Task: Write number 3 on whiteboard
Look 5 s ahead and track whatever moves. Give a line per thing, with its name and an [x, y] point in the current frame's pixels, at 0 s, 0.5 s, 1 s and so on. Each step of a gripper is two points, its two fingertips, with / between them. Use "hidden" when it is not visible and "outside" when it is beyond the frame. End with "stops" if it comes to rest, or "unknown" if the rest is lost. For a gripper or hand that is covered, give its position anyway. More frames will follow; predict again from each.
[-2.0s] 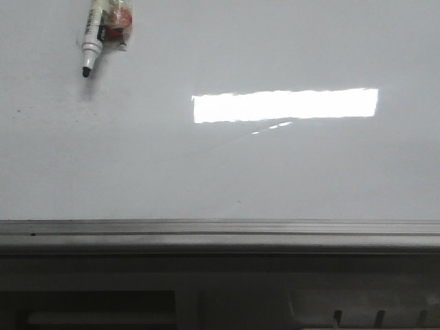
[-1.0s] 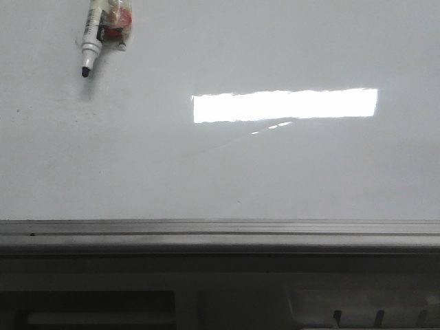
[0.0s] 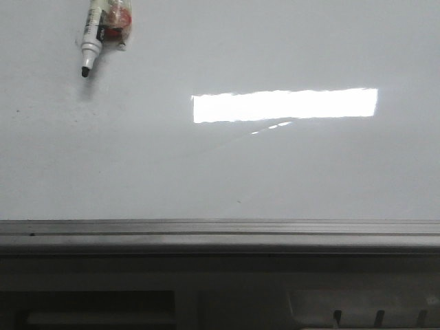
black marker with taped red magnet: [103, 29] [103, 29] [103, 29] [103, 29] [103, 29] [108, 29] [40, 6] hidden hidden hidden hidden
left gripper: outside outside outside outside [104, 29]/[62, 40] [109, 49]/[79, 52] outside outside outside outside outside

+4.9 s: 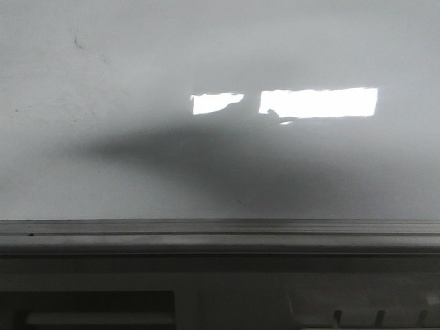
black marker with taped red magnet: hidden hidden [185, 10] [218, 21] [251, 32] [287, 52] [244, 110] hidden hidden hidden hidden
right gripper: outside outside outside outside outside [282, 21]/[308, 16] [227, 80]/[257, 73] outside outside outside outside

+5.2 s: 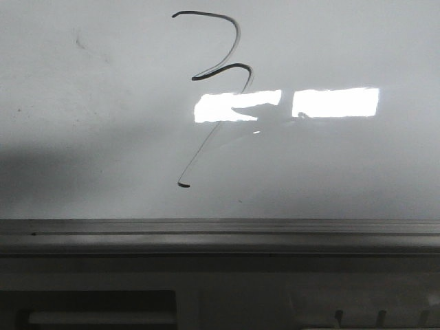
black marker with taped red magnet: hidden [72, 19] [90, 33] [105, 43] [119, 53] [120, 55] [116, 54] stops
left gripper: outside [91, 51]/[72, 62] [105, 76]/[87, 84] [131, 81]/[94, 94] [158, 87]/[102, 103] outside outside outside outside outside outside

